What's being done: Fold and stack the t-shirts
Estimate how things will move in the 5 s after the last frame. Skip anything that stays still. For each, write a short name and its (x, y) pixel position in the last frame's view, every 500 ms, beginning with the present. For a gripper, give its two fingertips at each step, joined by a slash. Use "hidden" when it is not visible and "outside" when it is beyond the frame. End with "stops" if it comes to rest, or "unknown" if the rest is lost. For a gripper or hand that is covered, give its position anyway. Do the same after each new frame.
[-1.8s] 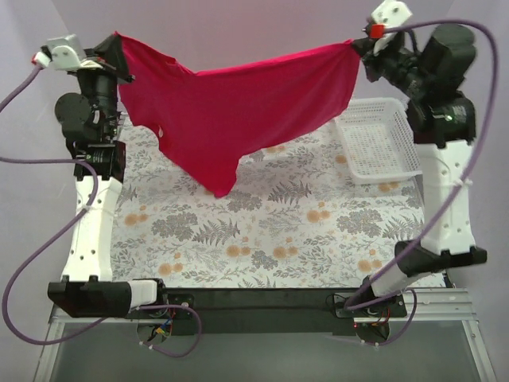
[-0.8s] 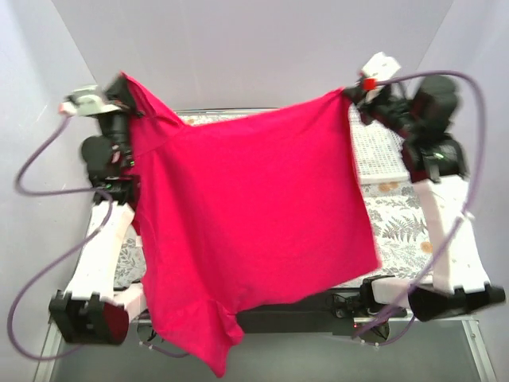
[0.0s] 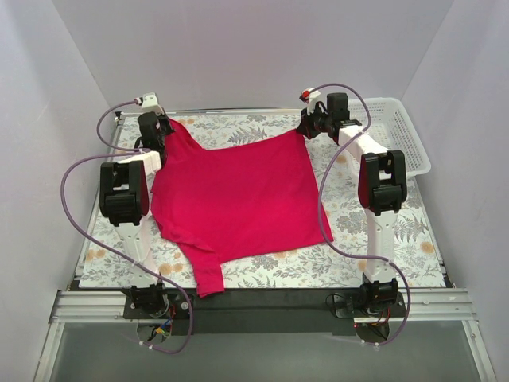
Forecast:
robot's left gripper: (165, 118)/(167, 117) (167, 121)/(169, 121) (165, 125)/(167, 125) (167, 142)/(169, 142) (164, 143)/(166, 144) (164, 149)/(166, 149) (163, 154)/(165, 154) (160, 156)/(163, 156) (166, 162)/(168, 162) (169, 166)/(172, 166) (170, 168)/(172, 168)
robot's right gripper: (297, 130)/(298, 129) (298, 126)/(299, 125) (301, 132)/(302, 131) (301, 139)/(302, 138) (301, 141)/(302, 140) (302, 141)/(303, 141) (304, 144)/(305, 143) (306, 148)/(307, 146) (306, 153)/(308, 150) (303, 156)/(312, 145) (302, 159)/(312, 148)

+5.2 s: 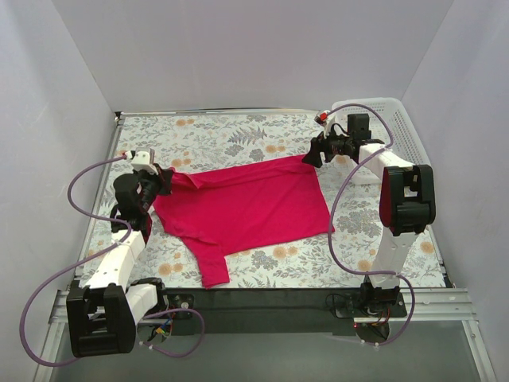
robot's left gripper: (171, 170)/(173, 170) (160, 174)/(177, 174) (151, 179)/(174, 176) (153, 183)/(174, 179) (153, 183)/(174, 178) (153, 183)/(175, 178) (153, 183)/(175, 178) (155, 184)/(177, 180) (158, 185)/(179, 179) (152, 192)/(169, 176) (156, 179)/(167, 168)
robot's right gripper: (302, 160)/(312, 150) (303, 163)/(312, 153) (307, 154)/(316, 146) (307, 164)/(314, 159) (305, 164)/(311, 160) (307, 166)/(310, 163) (312, 168)/(313, 166) (315, 183)/(317, 175) (307, 162)/(313, 154) (305, 162)/(314, 157) (304, 161)/(311, 158)

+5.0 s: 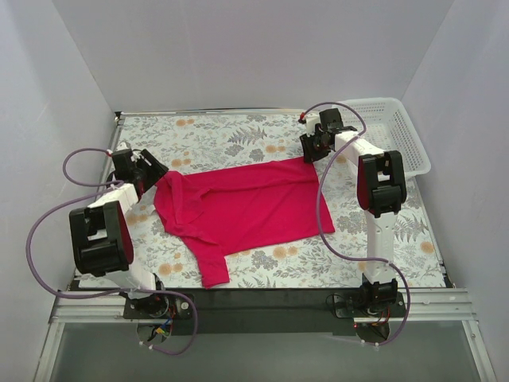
robot's left gripper: (156, 179)/(167, 168) (162, 175)/(170, 166) (168, 174)/(169, 172) (157, 173)/(158, 172) (153, 175)/(157, 167) (163, 162)/(170, 155) (165, 176)/(174, 171) (162, 178)/(171, 174) (166, 179)/(169, 177) (159, 175)/(161, 173) (163, 179)/(164, 177)
robot's right gripper: (304, 161)/(311, 158) (304, 161)/(310, 159) (306, 160)/(308, 159) (306, 154)/(307, 153) stops

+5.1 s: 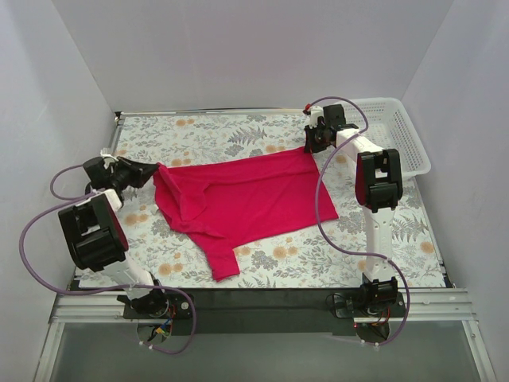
robot's left gripper: (157, 166)/(158, 164) (152, 184)/(152, 182) (137, 183)/(137, 181) (128, 166)/(129, 162) (146, 190)/(148, 183) (155, 187)/(158, 181) (143, 184)/(144, 182) (139, 190)/(144, 183) (141, 174)/(145, 166) (153, 173)/(157, 166) (153, 180)/(155, 179)

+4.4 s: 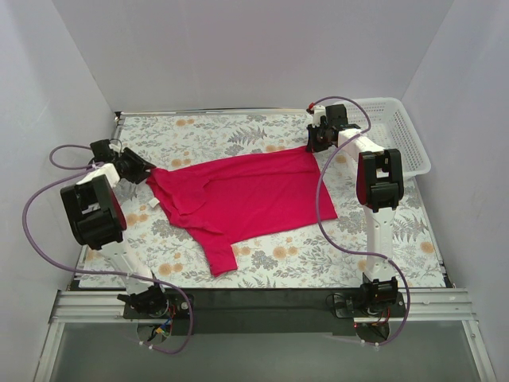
robot's left gripper: (151, 174)/(156, 166) (154, 177)/(156, 175) (150, 186)/(151, 184) (152, 186)/(154, 184) (153, 185)/(154, 183) stops
robot's right gripper: (308, 150)/(309, 149) (308, 150)/(309, 149) (306, 150)/(311, 149) (306, 145)/(313, 141) (307, 165)/(313, 162) (307, 167)/(313, 164) (308, 167)/(315, 164) (310, 168)/(314, 166) (311, 171)/(313, 170) (314, 157)/(315, 156) (318, 156)/(319, 155)

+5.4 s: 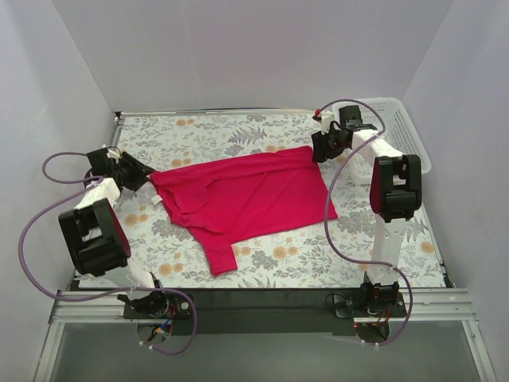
robot's left gripper: (148, 178)/(154, 169) (167, 209)/(173, 199) (164, 221)/(171, 210) (164, 221)/(170, 211) (167, 219)/(171, 212) (164, 198)/(172, 187) (176, 215)/(182, 205) (172, 194)/(180, 186) (182, 199)/(188, 195) (180, 198)/(182, 196) (167, 202)/(169, 200)
robot's right gripper: (313, 161)/(322, 156) (302, 180)/(309, 174) (270, 254)/(263, 239) (232, 275)/(223, 259) (226, 266)/(225, 264) (239, 203)/(240, 202) (255, 203)/(256, 202) (253, 205)/(254, 205) (252, 206)/(253, 205) (250, 207)/(251, 206) (244, 223)/(244, 221)

